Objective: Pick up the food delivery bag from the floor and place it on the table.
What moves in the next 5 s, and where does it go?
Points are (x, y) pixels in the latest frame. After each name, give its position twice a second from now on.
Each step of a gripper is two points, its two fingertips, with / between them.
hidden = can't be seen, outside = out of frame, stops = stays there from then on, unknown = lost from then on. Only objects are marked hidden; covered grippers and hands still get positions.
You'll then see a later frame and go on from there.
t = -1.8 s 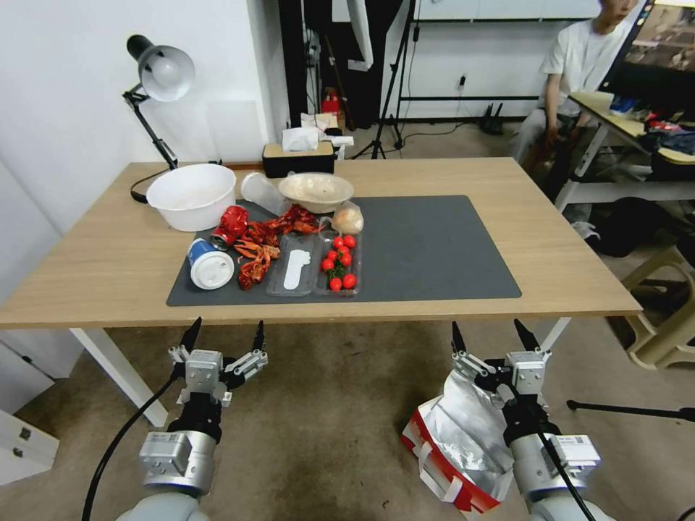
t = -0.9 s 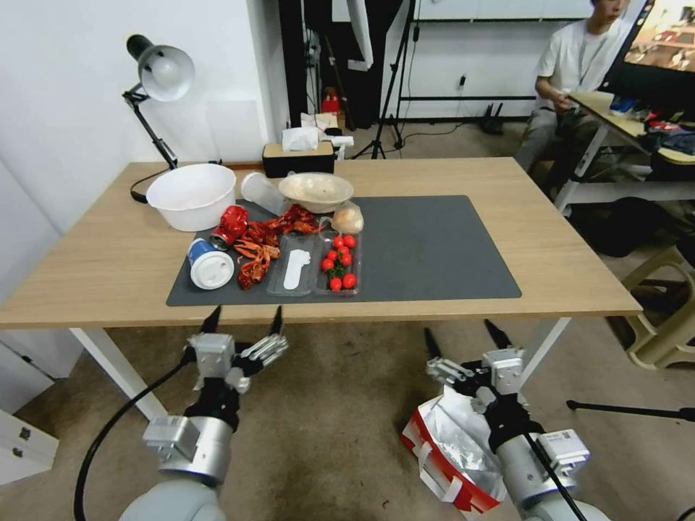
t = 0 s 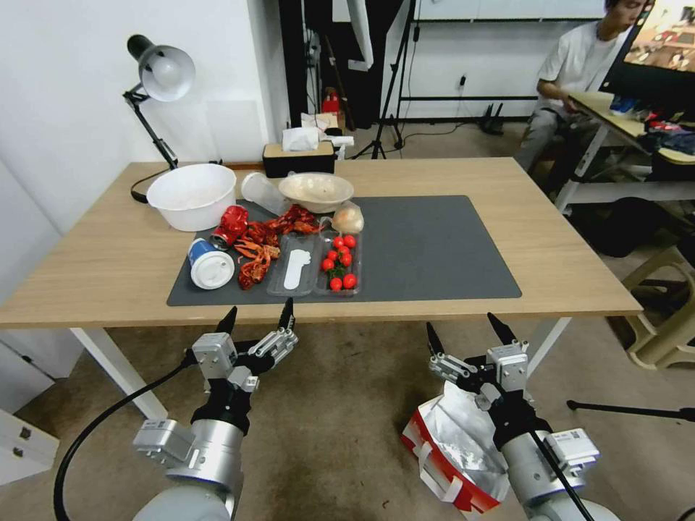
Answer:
red and white delivery bag: (465, 445) (467, 444) (470, 442) (473, 441) (475, 439) (477, 437) (480, 434) (483, 430) (485, 428) (488, 425) (490, 422)
robot's left gripper: (239, 308)/(292, 299) (234, 310)/(287, 299) (232, 311)/(285, 300) (231, 312)/(284, 302) (231, 312)/(284, 301) (230, 312)/(284, 302) stops

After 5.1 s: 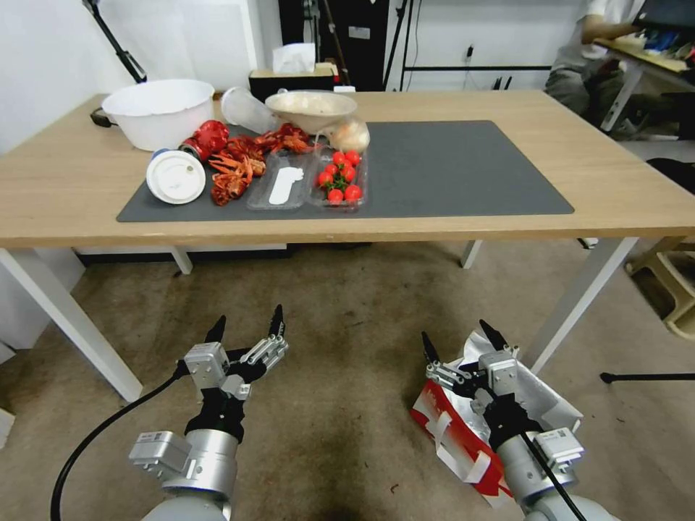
red and white delivery bag: (491, 421) (494, 417) (497, 414) (501, 410) (504, 407) (508, 403) (511, 399) stops
robot's right gripper: (480, 322)/(425, 334) (480, 322)/(424, 334) (480, 321)/(424, 333) (480, 321)/(424, 333) (480, 321)/(425, 332) (479, 323)/(424, 335) (479, 324)/(423, 336) (479, 325)/(424, 337) (478, 320)/(426, 336) (520, 285)/(481, 308) (539, 283)/(505, 309)

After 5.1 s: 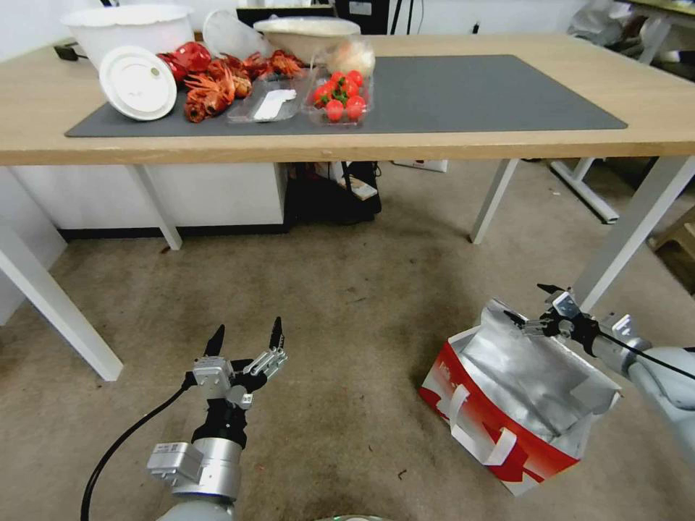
red and white delivery bag: (515, 395) (515, 395) (514, 395) (510, 394) (497, 398) (478, 410) (465, 423) (462, 436) (458, 447) stops
robot's left gripper: (226, 326)/(280, 318) (223, 329)/(277, 320) (221, 330)/(274, 320) (218, 328)/(271, 318) (210, 322)/(263, 311) (199, 316)/(253, 304) (193, 315)/(247, 301) (189, 312)/(243, 298) stops
robot's right gripper: (536, 288)/(505, 314) (513, 304)/(490, 330) (496, 317)/(486, 328) (489, 317)/(489, 318) (462, 313)/(462, 313) (459, 310)/(459, 311) (463, 303)/(463, 303) (457, 319)/(457, 319) (452, 329)/(452, 329) stops

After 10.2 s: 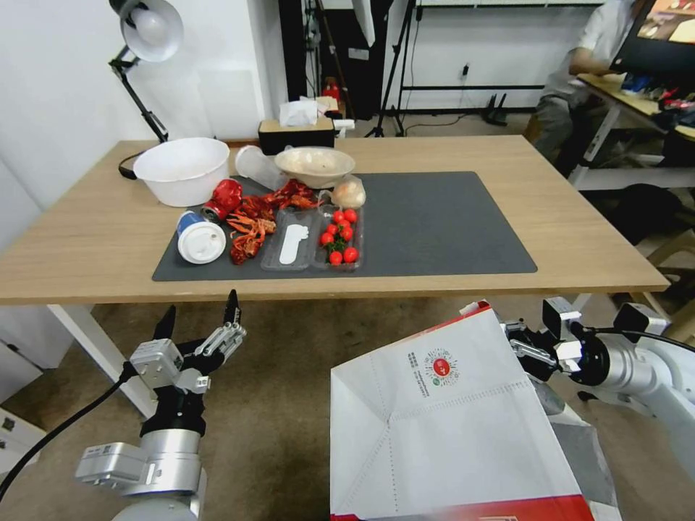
red and white delivery bag: (464, 458) (463, 460) (463, 461) (463, 461) (462, 445) (460, 424) (477, 300) (503, 221) (513, 211) stops
robot's right gripper: (457, 336)/(457, 337) (456, 338)/(456, 338) (456, 339)/(456, 339) (456, 339)/(456, 339) (456, 339)/(456, 339) (467, 298)/(467, 298) (519, 158)/(519, 158) (576, 97)/(576, 96) (592, 127)/(592, 127) (591, 134)/(591, 134) (593, 138)/(593, 138)

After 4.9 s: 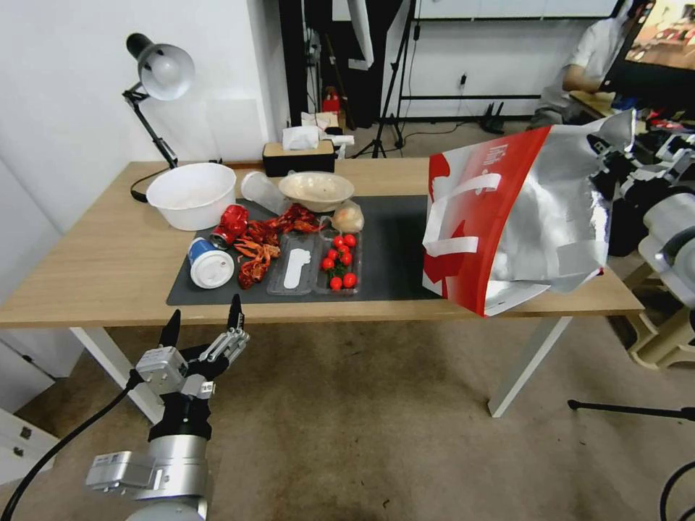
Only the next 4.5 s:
red and white delivery bag: (518, 215) (515, 198) (503, 193) (492, 189) (485, 187) stops
robot's left gripper: (181, 310)/(238, 295) (179, 313)/(236, 297) (177, 310)/(234, 294) (179, 306)/(235, 291) (190, 303)/(247, 293) (198, 321)/(252, 314) (190, 331)/(245, 326) (186, 335)/(241, 331) stops
robot's right gripper: (593, 137)/(593, 136) (588, 132)/(587, 132) (591, 131)/(575, 118) (578, 145)/(537, 143) (545, 196)/(496, 216) (531, 301)/(480, 306) (522, 317)/(474, 320) stops

